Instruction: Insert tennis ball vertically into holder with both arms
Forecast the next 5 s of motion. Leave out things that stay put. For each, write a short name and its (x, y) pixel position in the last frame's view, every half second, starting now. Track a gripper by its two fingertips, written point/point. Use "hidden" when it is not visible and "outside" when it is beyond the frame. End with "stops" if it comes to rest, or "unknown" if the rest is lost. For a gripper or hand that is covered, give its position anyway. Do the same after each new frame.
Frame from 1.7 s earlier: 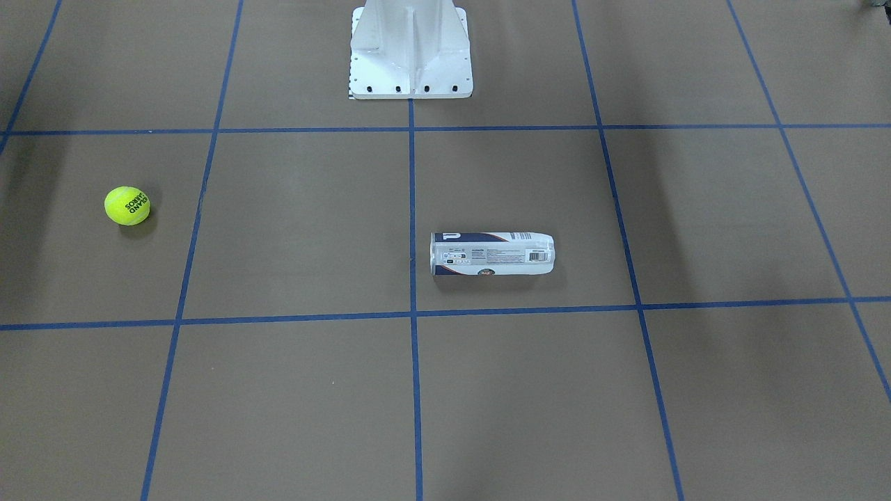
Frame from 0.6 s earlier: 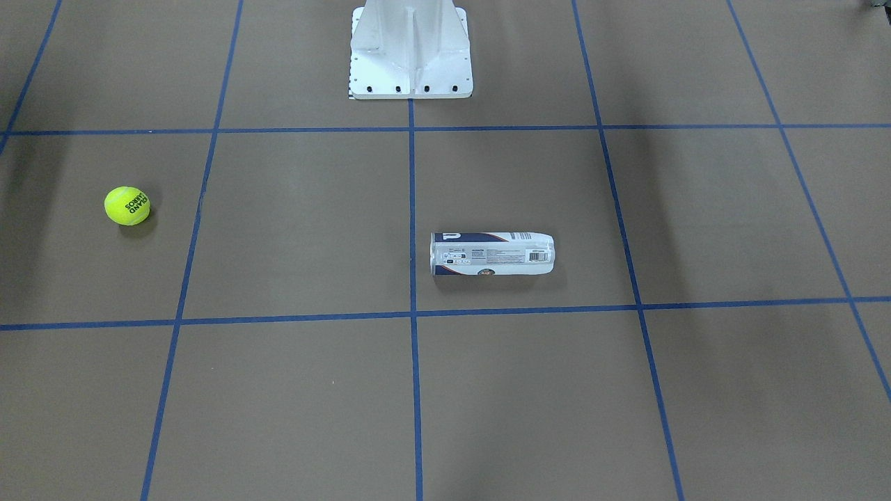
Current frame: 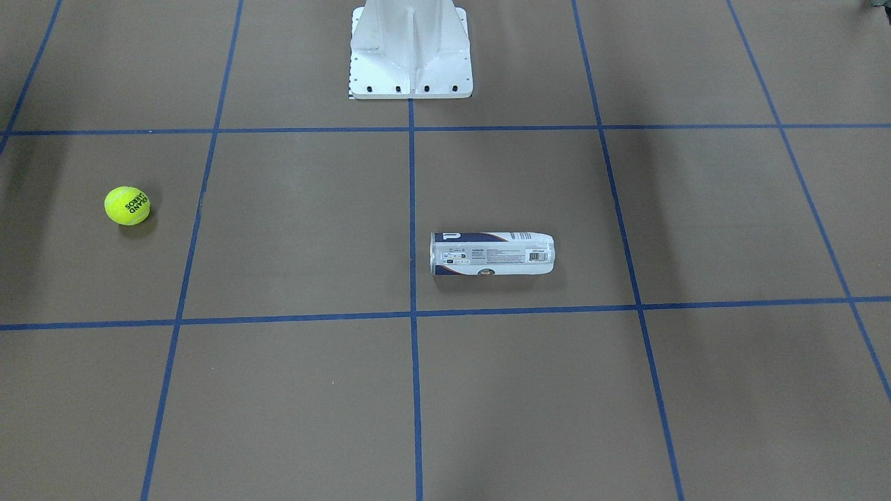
robot's left gripper: outside outside/(866, 199) (817, 279)/(759, 230) (619, 278)/(586, 228) (507, 256)/(490, 208) (455, 261)/(445, 217) (448, 264)/(442, 222) (445, 266)/(440, 226) (441, 277)/(437, 237) stops

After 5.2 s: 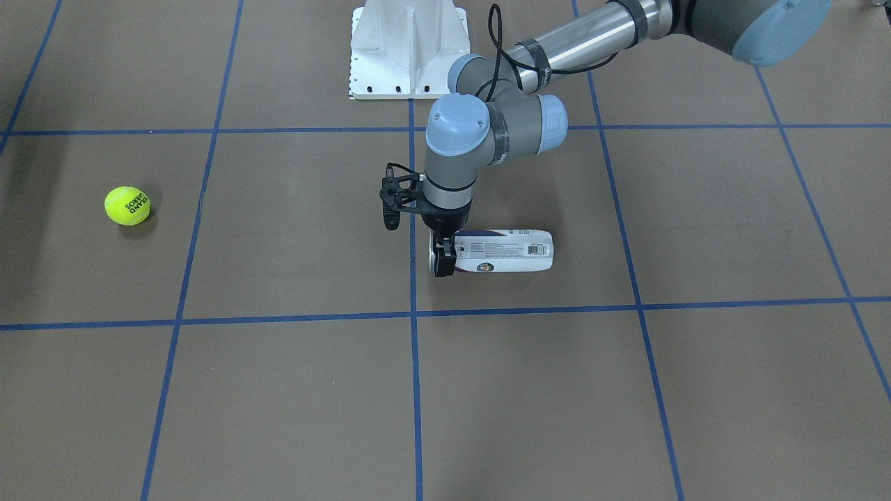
white tennis ball can: (491, 250) (484, 252) (476, 253) (433, 234) (389, 215) (369, 201) (386, 211) (408, 225) (424, 236) (420, 232) (417, 229)
robot's left gripper: (440, 276)/(437, 242) (435, 276)/(433, 245) (418, 274)/(414, 241) (375, 249)/(363, 214) (338, 213)/(321, 171) (349, 199)/(326, 151) (402, 231)/(375, 185) (422, 247)/(397, 205) (416, 242)/(392, 200) (412, 239)/(389, 196) (411, 237)/(387, 195)
robot's right gripper: outside outside outside outside outside outside outside outside (94, 203)/(34, 203) (137, 201)/(80, 200) (143, 199)/(87, 199)

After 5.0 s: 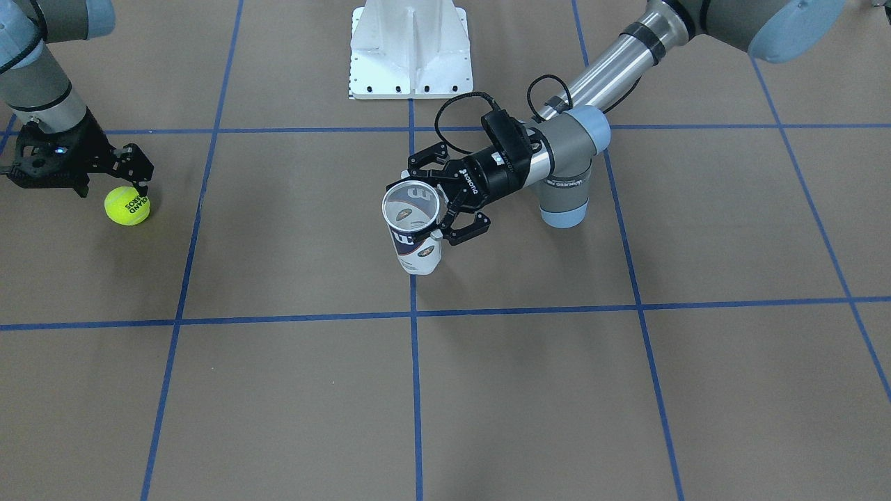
yellow tennis ball: (127, 206) (128, 206) (138, 204) (147, 202) (166, 193) (213, 165) (274, 154) (346, 158) (401, 160) (394, 156) (392, 159)
robot's left gripper: (411, 237)/(387, 195) (411, 237)/(388, 194) (410, 237)/(387, 194) (410, 236)/(385, 193) (410, 236)/(385, 193) (405, 231)/(382, 190) (395, 221)/(375, 184) stops
robot's right gripper: (143, 199)/(87, 199) (147, 206)/(92, 205) (153, 208)/(102, 208) (157, 205)/(118, 206) (186, 201)/(148, 206) (233, 176)/(190, 180) (300, 144)/(253, 144) (389, 148)/(339, 145) (433, 172)/(383, 166) (424, 168)/(376, 160) (410, 165)/(363, 157)

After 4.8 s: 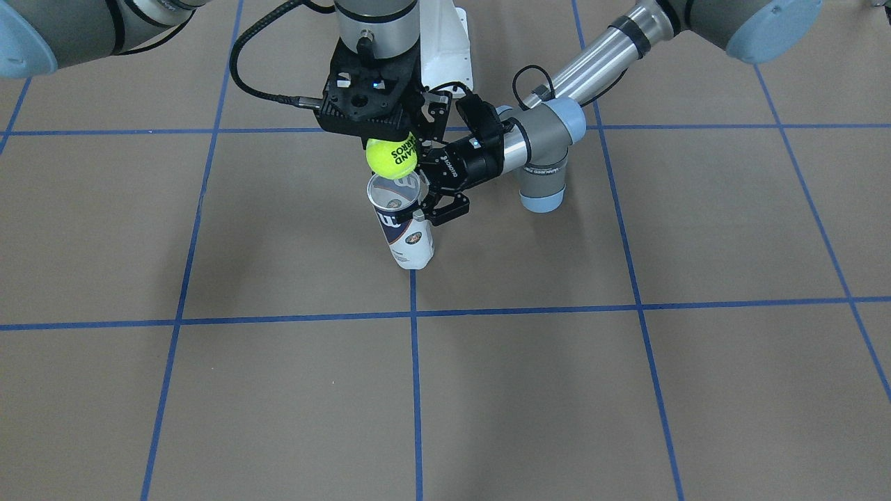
yellow tennis ball: (391, 153) (392, 165) (393, 177) (394, 188) hidden hidden hidden hidden hidden hidden hidden
robot's left gripper: (393, 218)/(373, 180) (394, 218)/(373, 180) (394, 217)/(373, 180) (394, 218)/(373, 179) (398, 220)/(374, 179) (401, 220)/(376, 178) (415, 225)/(390, 184) stops
robot's right gripper: (415, 163)/(368, 155) (411, 164)/(363, 157) (418, 163)/(356, 154) (423, 160)/(356, 151) (423, 157)/(356, 149) (417, 155)/(349, 148) (354, 162)/(283, 161) (264, 187)/(189, 192) (153, 255)/(75, 268) (40, 358)/outside outside

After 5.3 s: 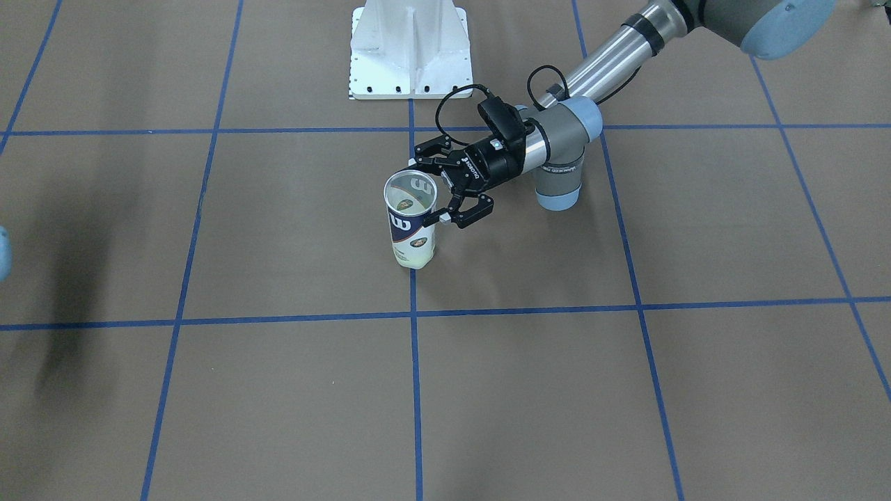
yellow tennis ball: hidden hidden hidden hidden (18, 412) (132, 325) (250, 235) (316, 193) (355, 175) (392, 161) (402, 192)
robot's right gripper: outside outside outside outside (17, 419)/outside (151, 349)/(110, 352) (272, 238)/(230, 240) (357, 182)/(313, 180) (398, 165)/(353, 163) (418, 170)/(372, 167) (424, 175)/(370, 170)

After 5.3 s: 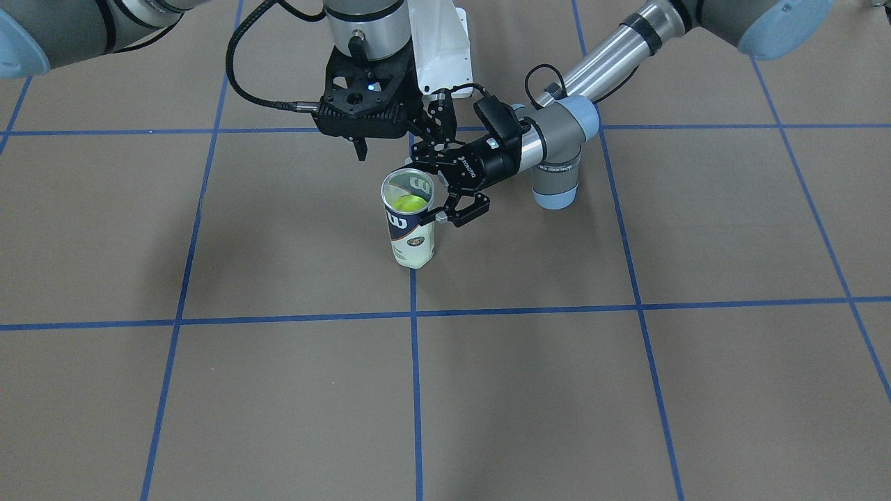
robot's left gripper: (417, 220)/(392, 180) (417, 220)/(392, 179) (414, 212)/(389, 170) (415, 204)/(388, 160) (457, 221)/(425, 179) (550, 246)/(508, 206) (686, 289)/(633, 251) (830, 310)/(766, 275) outside/(851, 273) outside outside
robot's right gripper: (433, 171)/(366, 166) (436, 169)/(369, 164) (397, 190)/(328, 189) (245, 249)/(169, 258) (34, 304)/outside outside outside outside outside stops

